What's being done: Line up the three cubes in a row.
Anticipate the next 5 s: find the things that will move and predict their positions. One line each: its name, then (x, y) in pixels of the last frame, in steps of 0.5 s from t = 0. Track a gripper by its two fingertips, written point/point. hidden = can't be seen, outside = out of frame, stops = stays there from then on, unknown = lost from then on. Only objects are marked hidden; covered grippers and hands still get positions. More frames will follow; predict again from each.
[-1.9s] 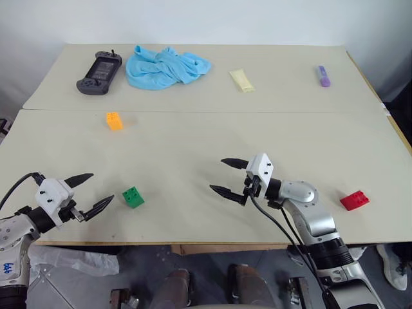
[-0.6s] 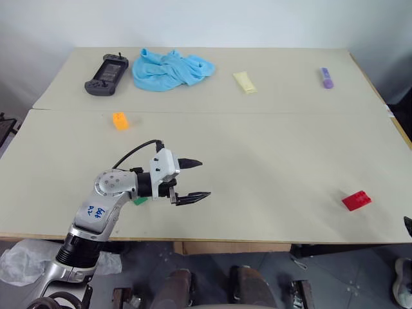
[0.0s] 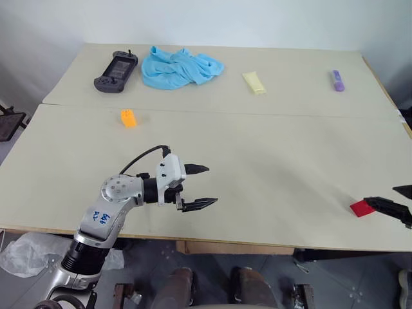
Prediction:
red toy brick: (364, 207) (364, 205) (362, 205) (320, 191) (278, 177) (244, 166) (239, 166) (245, 167) (247, 167) stops
green toy brick: hidden hidden hidden hidden hidden hidden (131, 198) (135, 195) (138, 194) (158, 173) (220, 152)
orange toy brick: (128, 118) (127, 118) (127, 118) (123, 119) (119, 119) (116, 120) (111, 122) (118, 120) (122, 119) stops
left gripper: (210, 169)/(218, 199) (212, 171)/(220, 201) (209, 170)/(217, 201) (201, 170)/(210, 201) (193, 171)/(203, 201) (183, 167)/(195, 196) (77, 178)/(103, 191) (43, 200)/(73, 209) (124, 186)/(142, 207) (161, 167)/(169, 184) (228, 149)/(230, 164)
right gripper: (392, 188)/(363, 198) (372, 201)/(349, 213) (367, 200)/(353, 208) (323, 185)/(314, 198) (279, 169)/(275, 187) (241, 152)/(243, 178) (236, 148)/(236, 180) (226, 165)/(228, 202) (239, 169)/(241, 206) (254, 169)/(251, 205) (275, 165)/(267, 198)

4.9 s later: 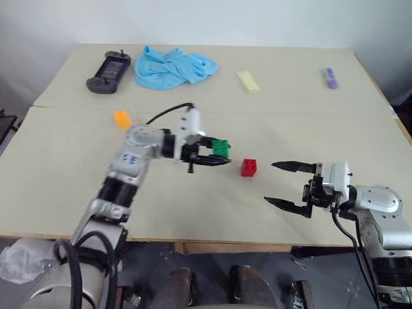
green toy brick: (221, 149) (214, 165) (210, 165) (205, 165) (206, 165) (208, 165) (206, 165) (207, 165) (205, 165) (207, 165) (209, 165)
orange toy brick: (123, 119) (123, 118) (120, 119) (117, 120) (119, 119) (122, 118) (118, 119) (120, 118) (127, 112) (150, 138) (171, 165)
left gripper: (230, 145)/(232, 161) (219, 161)/(223, 174) (203, 155)/(206, 173) (187, 149)/(190, 173) (116, 159)/(133, 170) (73, 149)/(102, 149) (99, 115)/(127, 119) (109, 117)/(129, 119) (120, 111)/(133, 116) (148, 135)/(154, 145) (170, 159)/(171, 172)
right gripper: (271, 164)/(263, 197) (292, 169)/(279, 201) (286, 167)/(273, 200) (279, 165)/(267, 198) (263, 151)/(251, 182) (250, 142)/(239, 173) (246, 146)/(235, 178) (246, 148)/(235, 179) (247, 150)/(235, 181) (261, 156)/(250, 187) (279, 169)/(266, 200)

